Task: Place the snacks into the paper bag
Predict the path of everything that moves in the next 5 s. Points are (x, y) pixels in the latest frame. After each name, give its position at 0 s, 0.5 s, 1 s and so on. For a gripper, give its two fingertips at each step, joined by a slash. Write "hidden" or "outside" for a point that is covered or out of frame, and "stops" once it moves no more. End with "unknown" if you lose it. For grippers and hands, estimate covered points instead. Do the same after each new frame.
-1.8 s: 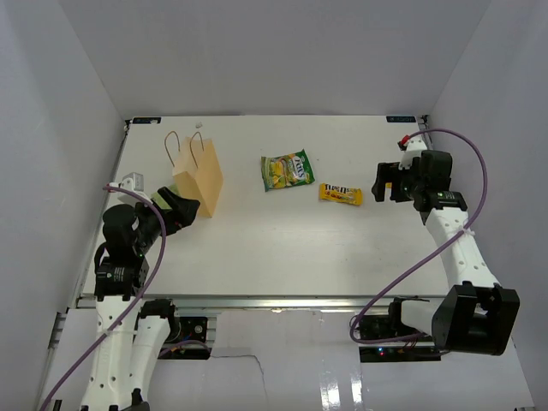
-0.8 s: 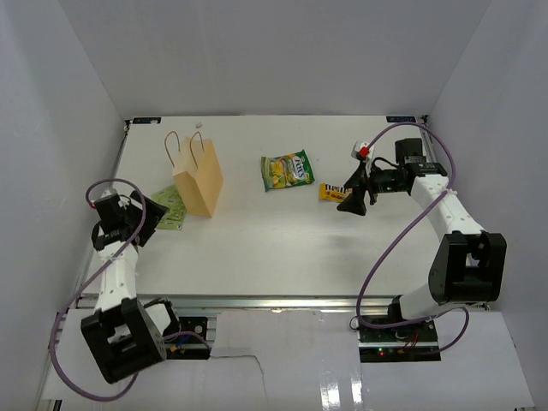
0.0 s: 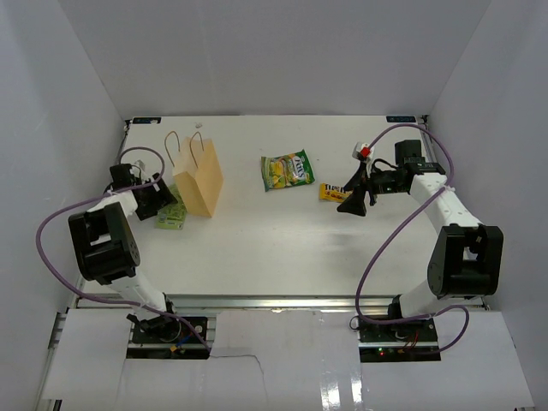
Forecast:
light green snack packet: (170, 213) (170, 213) (178, 217) (182, 220) (175, 207) (166, 191) (153, 148) (160, 119) (173, 123) (186, 131) hidden
robot's left gripper: (156, 212)/(175, 200) (158, 208)/(175, 200) (167, 211)/(170, 210) (171, 216)/(171, 216) (159, 196)/(159, 196) (155, 186)/(155, 186) (136, 136)/(136, 136) (150, 108)/(150, 108) (167, 111)/(167, 111) (178, 121)/(178, 121) (174, 125)/(184, 122)

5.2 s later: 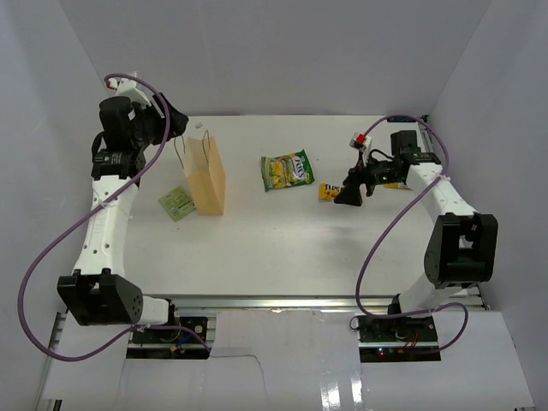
green Fox's candy bag: (287, 170) (287, 170) (287, 170) (289, 172) (307, 182) (310, 179) (292, 164) (233, 118) (211, 116) (197, 117) (187, 121)
robot's left gripper: (166, 123)/(187, 117) (143, 166)/(172, 160) (153, 194)/(178, 184) (187, 190)/(204, 184) (219, 201)/(229, 192) (257, 207)/(271, 200) (231, 188)/(249, 188) (174, 178)/(195, 173) (157, 190)/(178, 182) (160, 196)/(181, 186) (160, 197)/(181, 188)
robot's right gripper: (333, 200)/(342, 185) (304, 164)/(321, 158) (293, 170)/(311, 166) (302, 171)/(303, 171) (322, 171)/(322, 170) (319, 169)/(320, 169) (296, 157)/(296, 157) (226, 108)/(226, 108) (195, 96)/(195, 96) (186, 102)/(186, 102) (178, 105)/(178, 105)

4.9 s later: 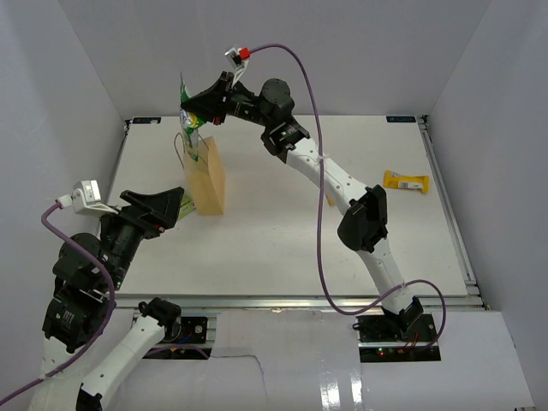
green Fox's candy bag: (189, 119) (181, 124) (181, 124) (189, 135) (195, 161) (197, 170) stops
robot's left gripper: (160, 196)/(181, 186) (159, 198)/(180, 189) (157, 201)/(177, 193) (158, 202)/(178, 193) (162, 204)/(182, 195) (174, 213)/(196, 203) (170, 235)/(194, 216) (144, 219)/(160, 198) (157, 221)/(169, 202) (165, 207)/(180, 194) (166, 205)/(182, 196)
robot's right gripper: (181, 103)/(181, 103) (172, 108)/(172, 107) (174, 103)/(174, 102) (181, 114)/(181, 114) (182, 131)/(188, 123) (245, 127)/(257, 100) (336, 223)/(348, 207) (340, 218)/(352, 202) stops

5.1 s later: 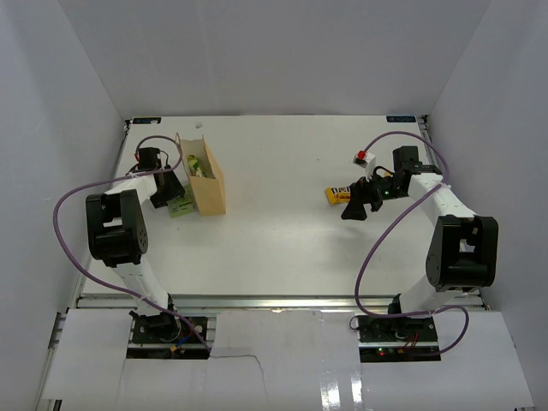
light green snack packet: (181, 201) (181, 199) (179, 206) (175, 223) (167, 210) (159, 183) (167, 148) (174, 124) (191, 125) (185, 121) (184, 124)
robot's left gripper: (166, 205)/(181, 196) (171, 204)/(179, 199) (170, 209)/(174, 207) (167, 227)/(169, 224) (157, 214)/(160, 211) (145, 186)/(147, 183) (145, 143)/(148, 141) (161, 123)/(165, 122) (178, 125)/(183, 124) (171, 119)/(176, 118) (168, 122)/(173, 122)

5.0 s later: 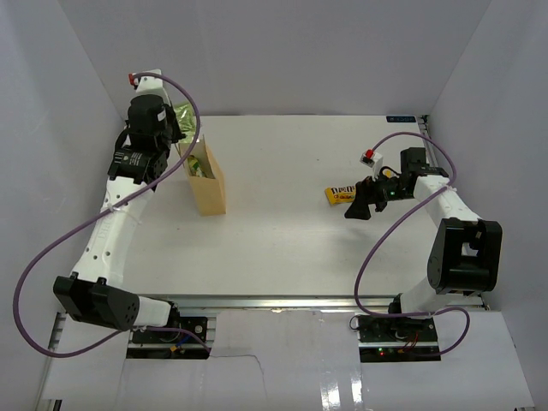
light green snack packet: (183, 123) (192, 137) (199, 147) (201, 153) (204, 162) (205, 168) stops
robot's left gripper: (168, 122)/(172, 121) (174, 128)/(178, 128) (181, 136)/(186, 136) (180, 136)/(184, 136) (176, 140)/(188, 140) (170, 126)/(199, 123) (163, 158)/(194, 152) (173, 186)/(199, 180) (177, 190)/(202, 183) (179, 190)/(204, 184) (187, 192)/(211, 187)
robot's right gripper: (345, 215)/(357, 203) (345, 215)/(357, 203) (345, 215)/(357, 203) (346, 215)/(358, 203) (346, 214)/(359, 203) (346, 214)/(359, 203) (350, 208)/(365, 198) (358, 202)/(379, 196) (357, 203)/(378, 197) (358, 202)/(380, 198) (353, 198)/(375, 194)

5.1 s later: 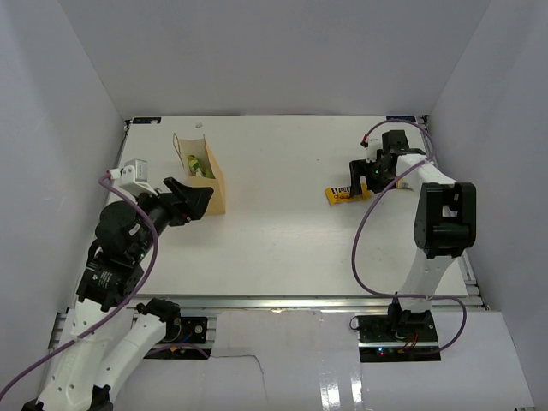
yellow M&M's packet: (347, 193) (347, 193) (348, 192) (326, 177) (217, 143) (182, 133) (189, 130) (200, 159) (205, 165) stops
robot's left gripper: (187, 192)/(211, 187) (186, 193)/(210, 188) (188, 192)/(211, 187) (168, 158)/(191, 155) (143, 141)/(164, 141) (125, 153)/(143, 155) (124, 158)/(142, 159) (128, 163)/(145, 164) (145, 160)/(164, 161) (188, 169)/(208, 166) (184, 174)/(203, 173)
robot's right gripper: (352, 195)/(374, 192) (349, 194)/(369, 190) (356, 192)/(357, 192) (333, 170)/(333, 170) (215, 118)/(216, 117) (189, 118)/(190, 116) (195, 114)/(196, 111) (195, 136)/(204, 116) (228, 130)/(244, 98) (367, 200)/(380, 182) (413, 190)/(419, 167)

